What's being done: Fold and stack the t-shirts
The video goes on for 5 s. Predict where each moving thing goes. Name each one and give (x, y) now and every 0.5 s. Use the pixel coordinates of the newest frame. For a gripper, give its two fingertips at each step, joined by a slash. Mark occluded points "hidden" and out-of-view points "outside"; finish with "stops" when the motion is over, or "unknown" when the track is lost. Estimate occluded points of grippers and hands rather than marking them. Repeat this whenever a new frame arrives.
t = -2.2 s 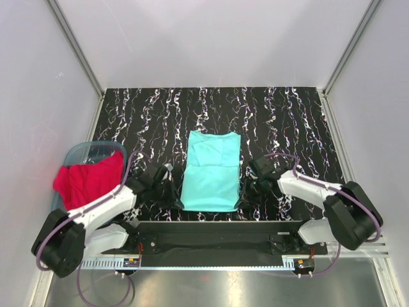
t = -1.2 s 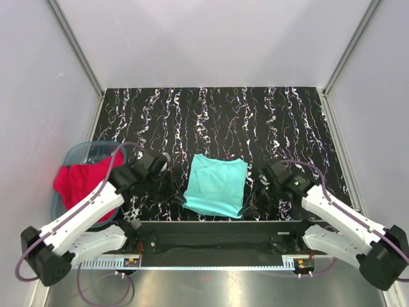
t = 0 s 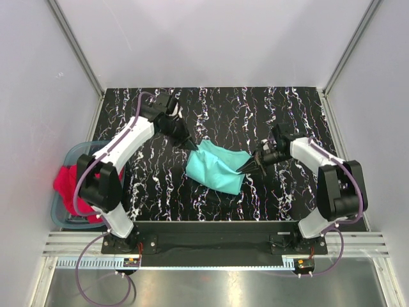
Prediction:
turquoise t-shirt: (217, 168) (220, 152) (224, 136) (226, 129) (226, 129) (226, 129) (226, 129) (227, 130) (233, 138) (232, 143) (233, 146)
robot's left gripper: (196, 148)/(196, 148) (206, 130)/(206, 130) (197, 108)/(207, 98) (194, 111)/(205, 105) (193, 124)/(205, 121) (197, 117)/(209, 116) (195, 119)/(206, 116) (188, 107)/(198, 104) (192, 133)/(203, 132) (204, 130)/(211, 129) (206, 140)/(215, 140)
robot's right gripper: (237, 173)/(237, 173) (244, 151)/(244, 151) (250, 106)/(253, 121) (251, 115)/(258, 126) (252, 122)/(263, 131) (245, 125)/(255, 131) (245, 121)/(253, 126) (253, 128)/(253, 128) (259, 141)/(259, 141) (259, 142)/(269, 148) (223, 115)/(232, 119)

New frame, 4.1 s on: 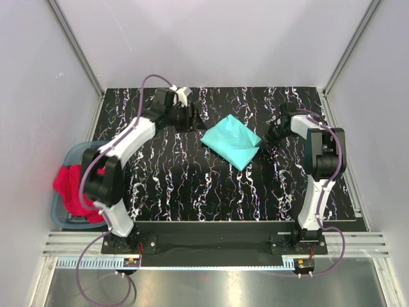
turquoise t-shirt: (232, 141) (233, 144) (233, 147) (234, 150) stops
robot's left gripper: (195, 130)/(206, 129) (208, 130)/(214, 129) (203, 143)/(212, 143) (203, 146)/(211, 146) (206, 147)/(210, 147) (207, 150)/(207, 150) (204, 151)/(209, 151) (222, 128)/(222, 128) (229, 126)/(229, 126) (225, 126)/(226, 126) (222, 123)/(225, 121)
robot's right gripper: (257, 147)/(257, 147) (259, 128)/(269, 133) (222, 123)/(230, 127) (223, 122)/(232, 124) (225, 124)/(231, 125) (227, 123)/(227, 123) (230, 114)/(239, 118) (244, 128)/(244, 128) (250, 136)/(250, 136) (256, 145)/(256, 145) (263, 139)/(263, 139)

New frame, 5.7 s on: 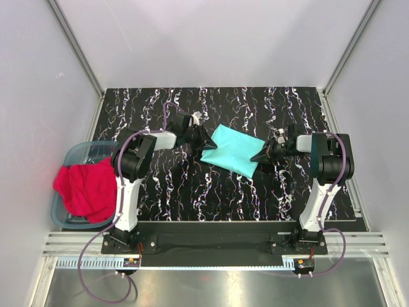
turquoise t-shirt: (233, 151) (232, 152) (231, 152) (231, 153) (231, 153) (230, 153) (248, 156) (287, 180) (309, 191) (313, 191) (307, 183)
robot's left gripper: (215, 147)/(217, 146) (214, 145)/(216, 144) (210, 164)/(211, 164) (206, 163)/(210, 161) (197, 163)/(202, 161) (188, 171)/(193, 170) (185, 175)/(190, 174) (192, 181)/(196, 181) (194, 183)/(198, 183) (196, 181)/(200, 181) (197, 183)/(202, 183)
robot's right gripper: (252, 160)/(252, 160) (243, 154)/(243, 154) (238, 176)/(238, 176) (251, 169)/(261, 179) (257, 152)/(265, 160) (255, 147)/(259, 152) (273, 160)/(273, 160) (314, 188)/(314, 188) (336, 206)/(336, 206) (340, 207)/(340, 207) (326, 197)/(326, 197)

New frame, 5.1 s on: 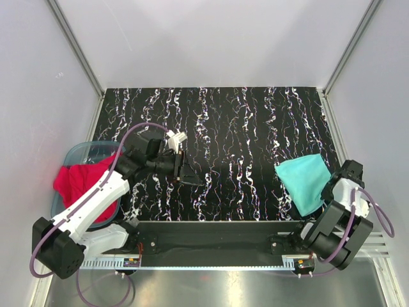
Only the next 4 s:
turquoise t-shirt: (305, 182) (315, 186) (322, 189) (324, 190) stops
robot's left gripper: (198, 183)/(202, 183) (198, 182)/(202, 182) (198, 182)/(202, 182) (198, 181)/(202, 181) (197, 183)/(200, 183) (194, 183)/(198, 182) (192, 182)/(196, 181) (186, 187)/(191, 185) unknown
robot's right gripper: (325, 195)/(325, 195) (336, 203)/(336, 203) (342, 210)/(342, 210) (358, 205)/(358, 210) (342, 209)/(342, 209) (336, 214)/(336, 214) (343, 183)/(344, 184) (243, 159)/(261, 170) unknown

